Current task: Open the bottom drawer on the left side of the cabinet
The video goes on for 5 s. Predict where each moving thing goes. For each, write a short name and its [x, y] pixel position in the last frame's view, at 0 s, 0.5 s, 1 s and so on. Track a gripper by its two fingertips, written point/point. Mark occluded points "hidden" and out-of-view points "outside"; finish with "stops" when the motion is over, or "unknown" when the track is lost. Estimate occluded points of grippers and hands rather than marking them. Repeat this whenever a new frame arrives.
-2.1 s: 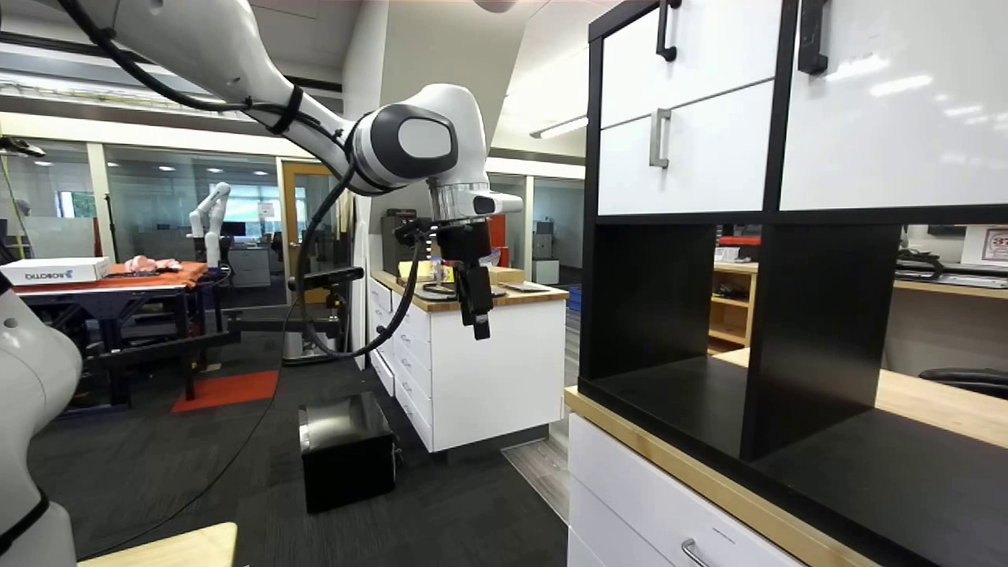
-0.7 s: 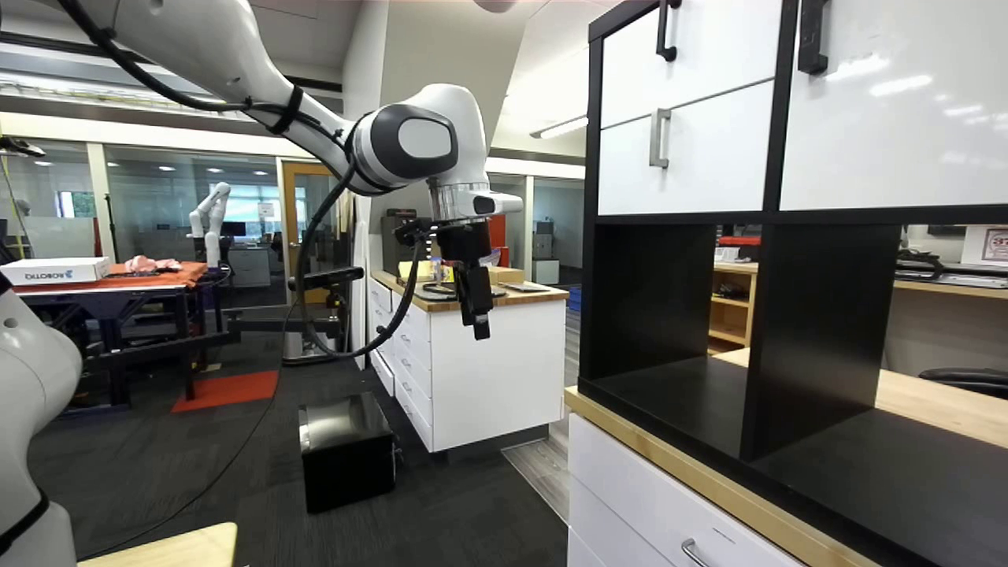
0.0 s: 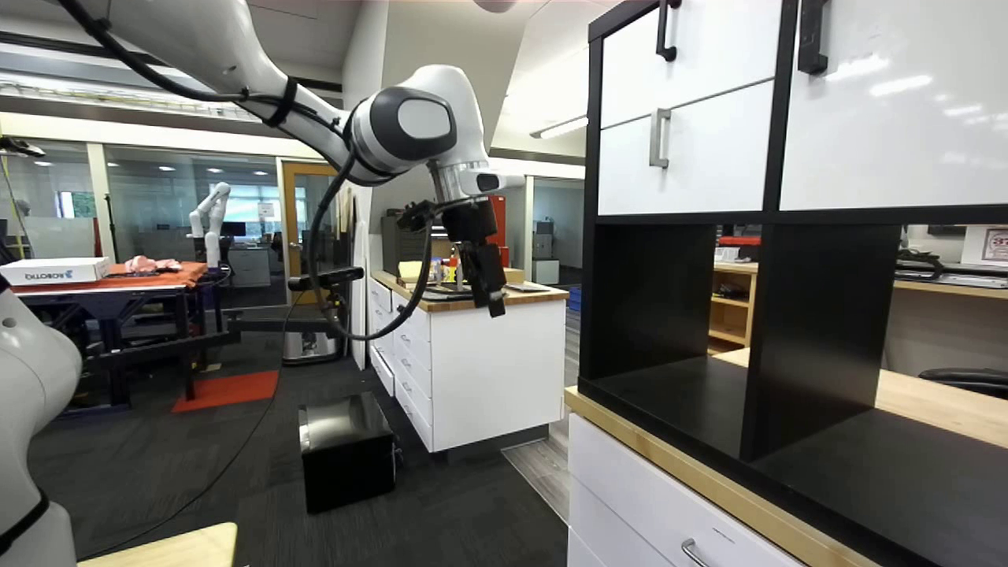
gripper: [496, 318]/[481, 309] [516, 272]/[497, 269] [516, 274]/[497, 271] [524, 249]/[505, 249] [544, 199]/[521, 206] [554, 138]/[531, 152] [559, 96]/[536, 113] [564, 90]/[542, 108] [564, 89]/[543, 108] [564, 89]/[542, 108] [568, 103]/[547, 120]

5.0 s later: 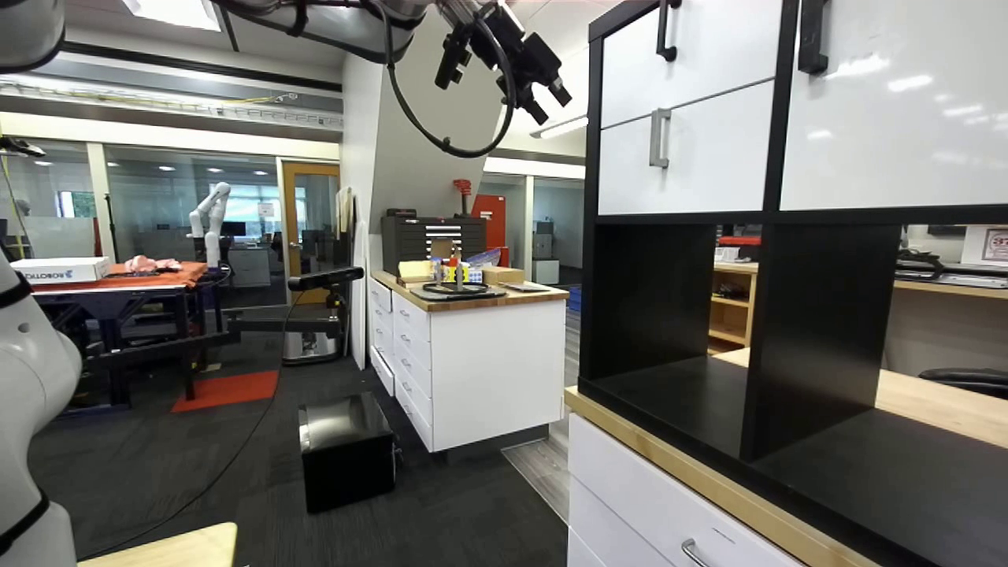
white drawer with silver handle: [687, 158] [687, 158] [687, 158] [687, 158] [687, 158] [687, 158] [687, 158] [687, 158] [680, 156] [664, 153] [646, 150]
gripper: [568, 103]/[547, 120] [600, 119]/[576, 135] [632, 121]/[602, 139] [664, 136]/[626, 153] [671, 140]/[630, 155] [670, 146]/[639, 156] [660, 145]/[651, 148] [657, 145]/[651, 147] [650, 143]/[643, 145] [619, 138]/[613, 140] [583, 133]/[577, 136]

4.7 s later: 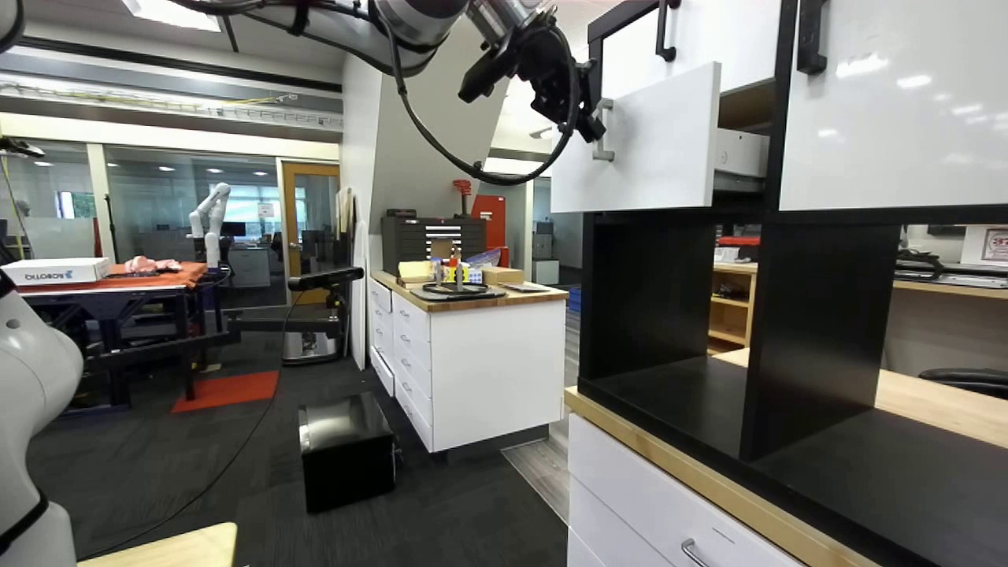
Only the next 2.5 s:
white drawer with silver handle: [655, 151] [637, 148] [626, 146] stops
gripper: [602, 135]/[595, 138] [569, 132]/[564, 135] [543, 130]/[538, 132] [521, 164]/[507, 169] [494, 176]/[471, 186] [452, 178]/[431, 187]

